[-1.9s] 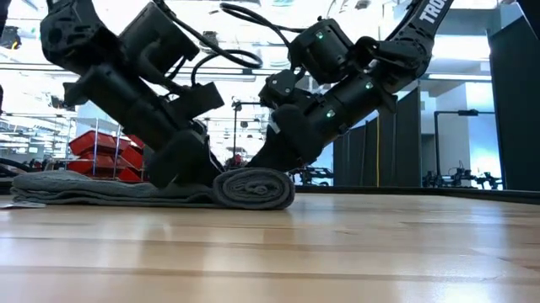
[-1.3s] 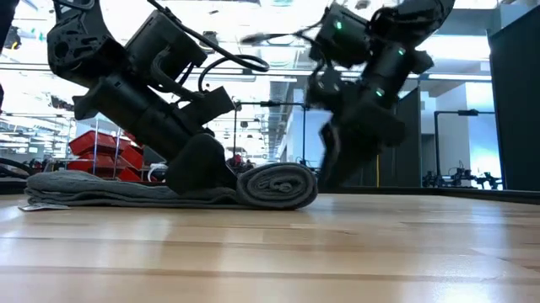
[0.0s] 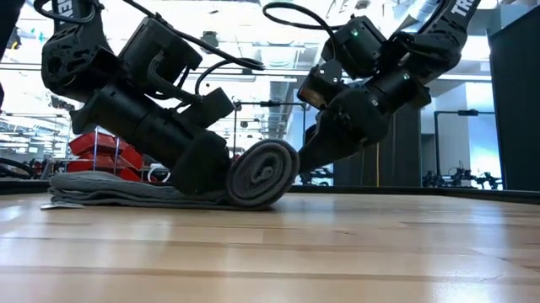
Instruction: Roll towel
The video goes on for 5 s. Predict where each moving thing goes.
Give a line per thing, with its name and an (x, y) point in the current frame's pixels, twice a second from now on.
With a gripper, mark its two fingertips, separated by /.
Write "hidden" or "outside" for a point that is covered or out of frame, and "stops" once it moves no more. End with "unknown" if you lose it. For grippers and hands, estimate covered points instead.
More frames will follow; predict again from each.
gray towel: (187, 183) (199, 185) (235, 185) (230, 183) (225, 181) (219, 181) (213, 181) (199, 181) (189, 181) (180, 181) (179, 183)
left gripper: (251, 192)/(247, 189) (255, 193)/(251, 189) (299, 193)/(294, 189) (293, 193)/(288, 190) (286, 194)/(282, 190) (277, 194)/(273, 190) (264, 194)/(260, 190) (245, 194)/(242, 190) (236, 194)/(233, 190) (229, 194)/(227, 190) (207, 189)/(204, 186)
right gripper: (288, 175)/(287, 170) (316, 205)/(311, 201) (336, 203)/(332, 199) (322, 184)/(320, 180) (309, 166)/(308, 161) (304, 159)/(303, 154) (299, 172)/(298, 167) (274, 155)/(273, 150) (261, 149)/(261, 144) (252, 147)/(252, 142) (245, 142)/(243, 137)

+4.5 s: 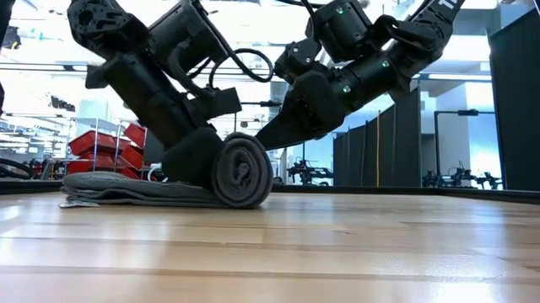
gray towel: (180, 181) (179, 183) (178, 184) (181, 186) (187, 187) (195, 186) (205, 183) (207, 179) (199, 180) (188, 181) (179, 183)
left gripper: (229, 194)/(227, 190) (207, 189)/(204, 186) (184, 184)/(181, 182) (194, 185)/(191, 182) (226, 188)/(222, 186) (249, 191)/(245, 188) (258, 193)/(254, 190) (251, 194)/(248, 190) (238, 194)/(235, 190) (226, 194)/(223, 190) (213, 189)/(210, 186)
right gripper: (252, 147)/(252, 142) (245, 142)/(243, 137) (238, 137)/(235, 131) (264, 156)/(259, 149) (311, 189)/(305, 183) (331, 199)/(325, 193) (310, 174)/(308, 168) (285, 145)/(284, 140) (258, 150)/(258, 145) (248, 160)/(248, 155) (250, 175)/(250, 169)

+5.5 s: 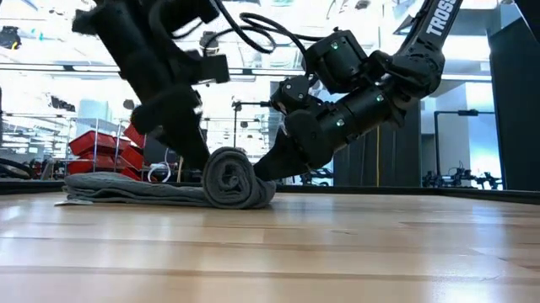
gray towel: (180, 184) (180, 185) (178, 186) (179, 186) (205, 185) (219, 185) (232, 184) (255, 184) (277, 184) (277, 182) (270, 181)
left gripper: (208, 171)/(206, 168) (226, 165)/(223, 162) (214, 183)/(211, 180) (216, 193)/(212, 190) (248, 194)/(244, 190) (262, 194)/(258, 191) (274, 194)/(269, 191) (296, 192)/(291, 189) (318, 191)/(313, 188) (309, 177)/(305, 175) (274, 182)/(271, 180)
right gripper: (249, 178)/(249, 173) (249, 180)/(249, 174) (268, 184)/(266, 179) (287, 203)/(282, 198) (280, 207)/(276, 202) (303, 206)/(298, 201) (330, 206)/(325, 199) (337, 202)/(332, 197) (344, 199)/(340, 194) (341, 190)/(337, 185) (333, 184)/(330, 179)

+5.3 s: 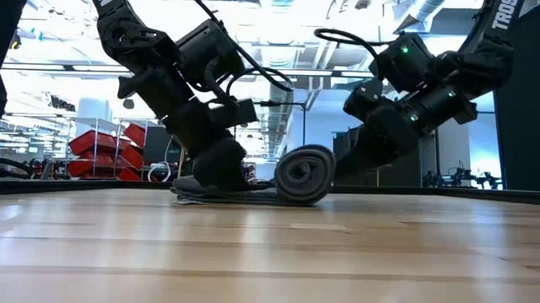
gray towel: (265, 181) (255, 179) (255, 181) (249, 178) (247, 179) (243, 181) (239, 182) stops
left gripper: (251, 190)/(248, 188) (257, 193)/(254, 190) (270, 195)/(266, 192) (268, 194)/(264, 191) (266, 194)/(262, 191) (258, 194)/(254, 190) (252, 162)/(252, 157) (259, 140)/(260, 135) (263, 177)/(260, 173) (262, 176)/(259, 172) (260, 169)/(257, 165)
right gripper: (327, 179)/(326, 174) (316, 172)/(314, 167) (300, 169)/(299, 164) (280, 157)/(279, 152) (276, 158)/(275, 153) (278, 170)/(276, 164) (281, 177)/(279, 171) (284, 179)/(281, 173) (291, 181)/(288, 175) (288, 169)/(286, 163) (273, 145)/(270, 139)

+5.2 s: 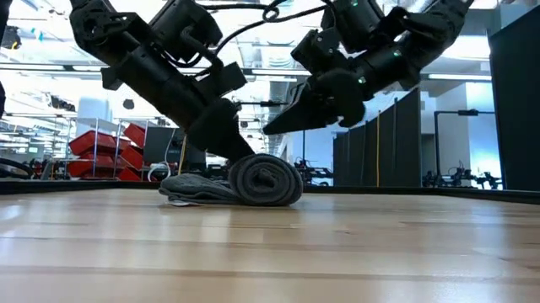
gray towel: (239, 183) (239, 183) (245, 184) (254, 185) (260, 185) (263, 185) (265, 185) (264, 185) (264, 185) (265, 184) (269, 185)
left gripper: (259, 166)/(256, 162) (231, 158)/(234, 155) (207, 174)/(211, 169) (211, 195)/(218, 190) (212, 200)/(219, 195) (211, 200)/(219, 195) (211, 200)/(219, 195) (191, 201)/(197, 195) (183, 195)/(186, 190) (227, 165)/(229, 161) (269, 150)/(273, 145)
right gripper: (267, 135)/(263, 130) (244, 154)/(239, 150) (233, 182)/(227, 177) (236, 193)/(229, 187) (245, 193)/(238, 188) (256, 193)/(250, 189) (265, 193)/(257, 189) (266, 192)/(259, 188) (265, 191)/(257, 187) (271, 153)/(265, 150) (282, 127)/(277, 123)

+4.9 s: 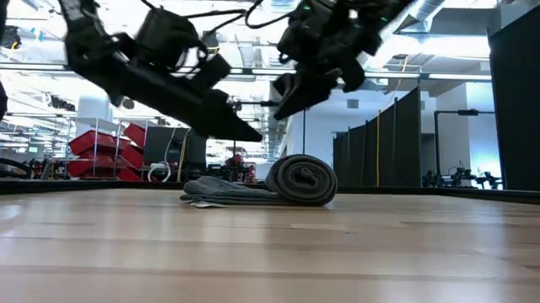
gray towel: (267, 184) (274, 185) (273, 185) (270, 185) (267, 185) (265, 185) (283, 186) (301, 184) (306, 183) (311, 183) (315, 183)
left gripper: (260, 142)/(262, 138) (296, 171)/(301, 165) (295, 174)/(301, 169) (292, 169)/(296, 164) (288, 163)/(292, 159) (283, 163)/(287, 159) (291, 185)/(297, 179) (303, 188)/(310, 180) (309, 189)/(314, 181) (315, 191)/(318, 184) (320, 192)/(321, 185)
right gripper: (279, 120)/(274, 116) (290, 147)/(286, 144) (300, 156)/(296, 152) (311, 168)/(307, 163) (323, 179)/(319, 175) (338, 193)/(334, 188) (353, 201)/(348, 195) (357, 195)/(352, 189) (362, 195)/(355, 189) (362, 201)/(356, 195) (363, 205)/(356, 199)

